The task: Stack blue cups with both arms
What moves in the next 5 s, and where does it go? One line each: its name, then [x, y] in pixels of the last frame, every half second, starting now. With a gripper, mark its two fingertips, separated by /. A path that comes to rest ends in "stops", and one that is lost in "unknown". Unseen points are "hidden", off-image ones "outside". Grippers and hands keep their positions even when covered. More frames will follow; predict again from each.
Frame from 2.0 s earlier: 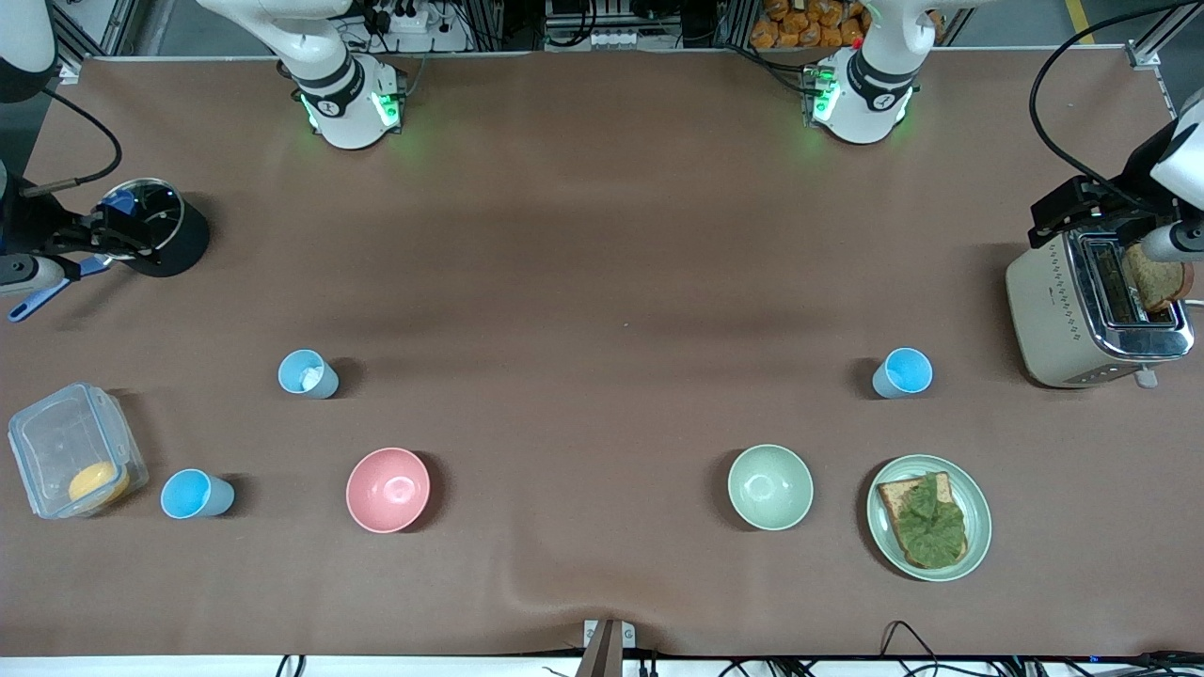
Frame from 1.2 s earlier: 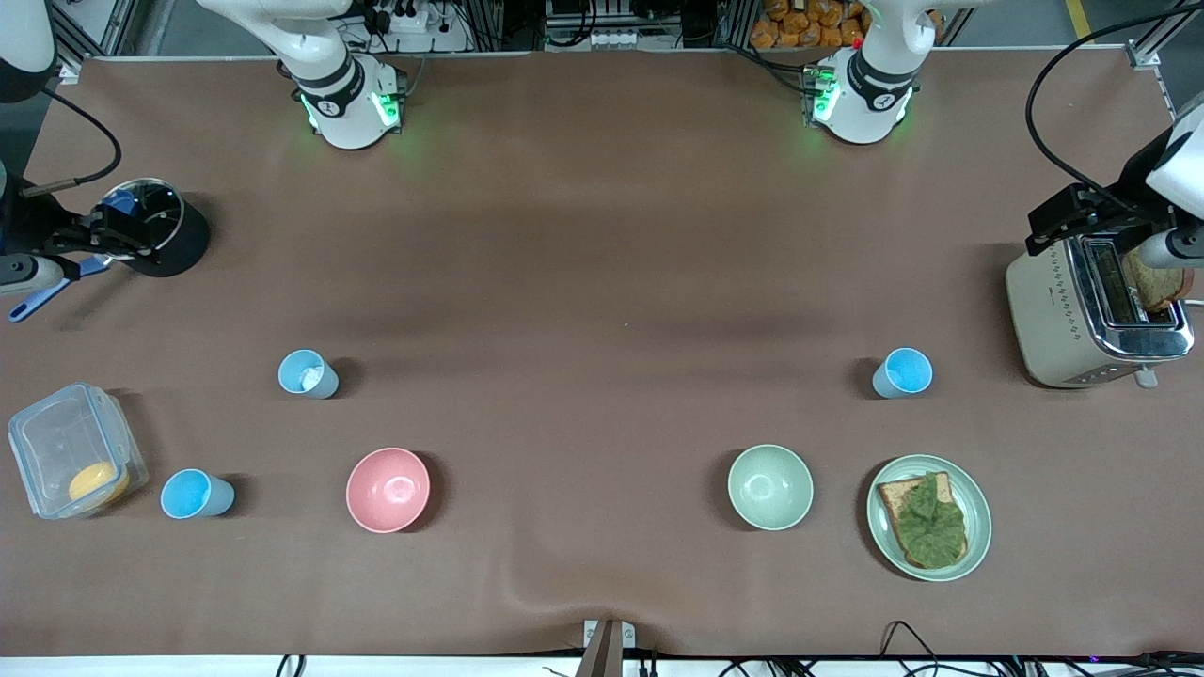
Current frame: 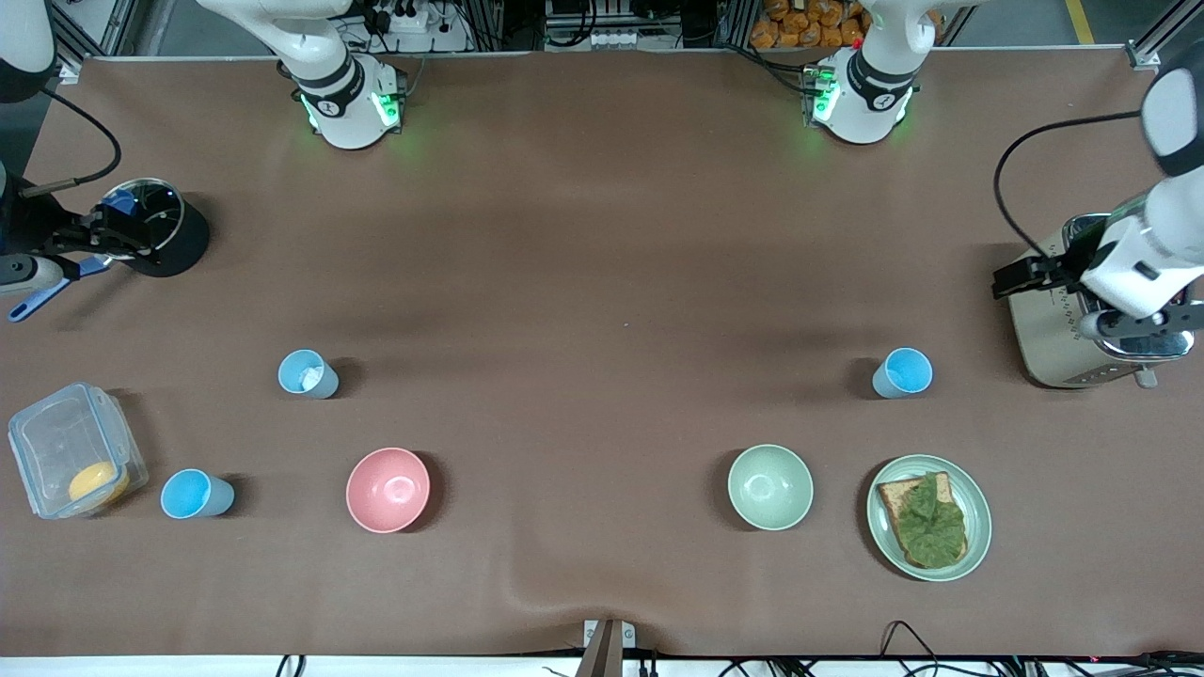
blue cup: [903, 372] [903, 372] [903, 372] [903, 372] [903, 372] [902, 374] [899, 380] [899, 392] [912, 401] [954, 398] [997, 397]
robot's left gripper: [996, 294]/[1061, 288] [954, 327]/[1009, 320] [934, 347]/[985, 341] [922, 373]/[972, 367] [911, 377]/[960, 372] [894, 377]/[941, 372] [900, 392]/[921, 390] [908, 393]/[912, 392] [920, 399]/[924, 398] [961, 397]/[963, 396] [1006, 397]/[1008, 396]
robot's right gripper: [81, 272]/[154, 259] [80, 272]/[153, 259] [80, 272]/[153, 259] [81, 271]/[153, 259] [81, 271]/[154, 259] [81, 271]/[154, 259] [81, 271]/[154, 259] [81, 271]/[154, 259] [81, 271]/[154, 259] [124, 284]/[188, 270] [236, 336]/[287, 326]

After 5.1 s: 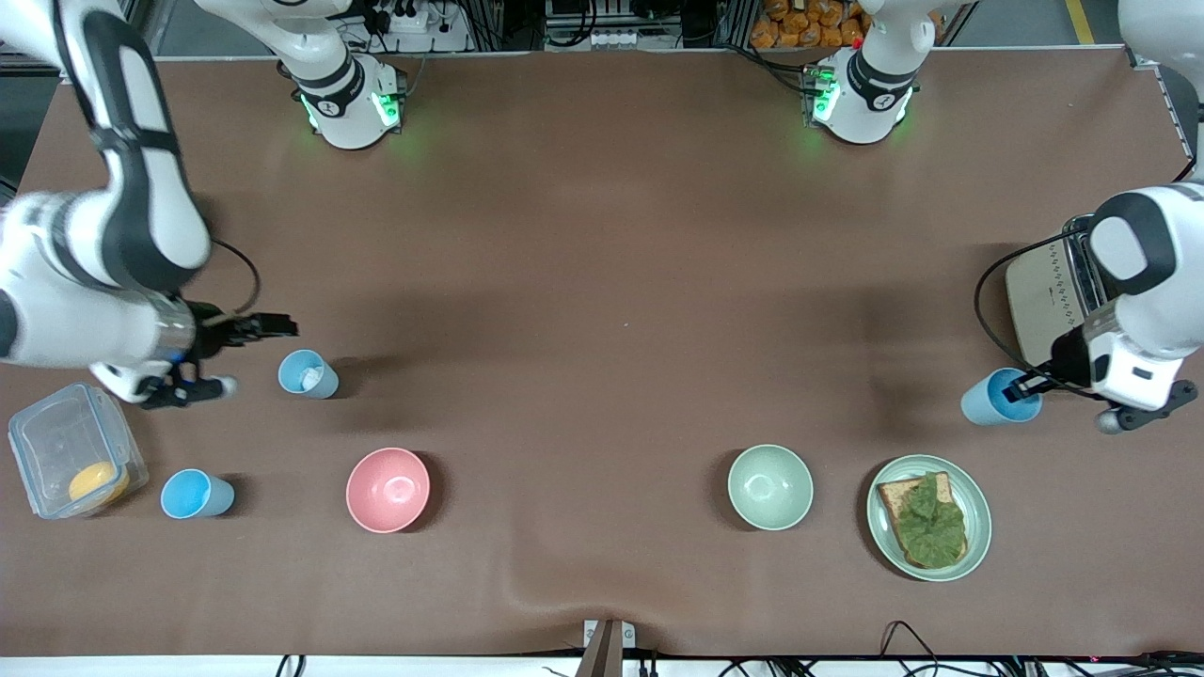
light blue cup with white item inside: [307, 374] [307, 374] [303, 373] [297, 365] [355, 359] [454, 351] [553, 343] [595, 342] stops
blue cup: [1001, 397] [1048, 408] [1121, 435] [1182, 462] hidden hidden hidden [1202, 557] [1107, 503] [944, 408] [786, 346]
robot's left gripper: [1010, 397]/[1012, 396] [1051, 407]/[1052, 405] [1114, 428]/[1114, 426] [1172, 448]/[1170, 446] outside outside outside outside [1097, 512]/[1095, 509] [946, 396]/[947, 394] [784, 336]/[787, 334]
robot's right gripper: [244, 339]/[294, 329] [289, 358]/[336, 351] [313, 361]/[331, 359] [311, 367]/[314, 367] [345, 341]/[347, 341] [496, 324]/[498, 325] [599, 330]/[601, 331] [598, 338]/[610, 342] [585, 326]/[631, 340] [495, 303]/[549, 312] [293, 287]/[358, 277]

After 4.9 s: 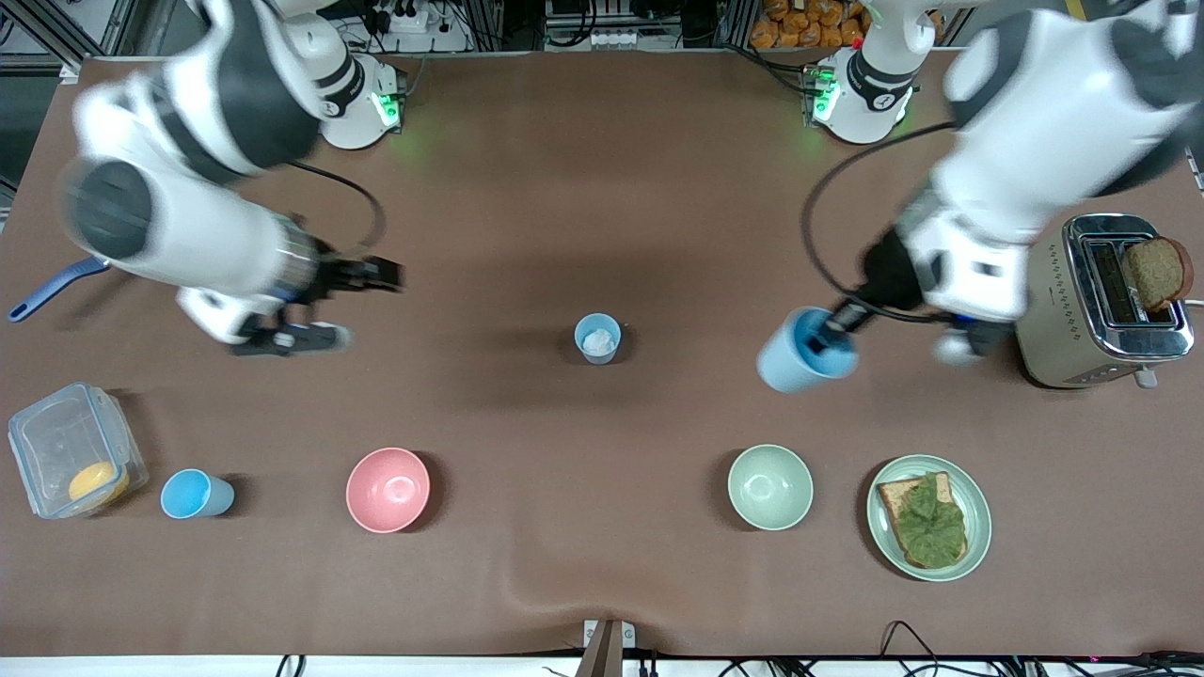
blue cup: [807, 352] [692, 320] [620, 310] [596, 316] [593, 326] stops
robot's left gripper: [813, 347]/[815, 345] [689, 304]/[692, 302] [639, 308]/[642, 307] [614, 308]/[617, 307] [610, 318]/[613, 317] [608, 319]/[611, 318] [594, 331]/[618, 320] [641, 354]/[690, 325] [781, 350]/[838, 322] [847, 320]/[908, 294] [962, 294]/[1032, 276]
robot's right gripper: [330, 290]/[393, 284] [153, 280]/[224, 269] [126, 256]/[200, 246] [118, 254]/[193, 245] [126, 255]/[200, 245] stops

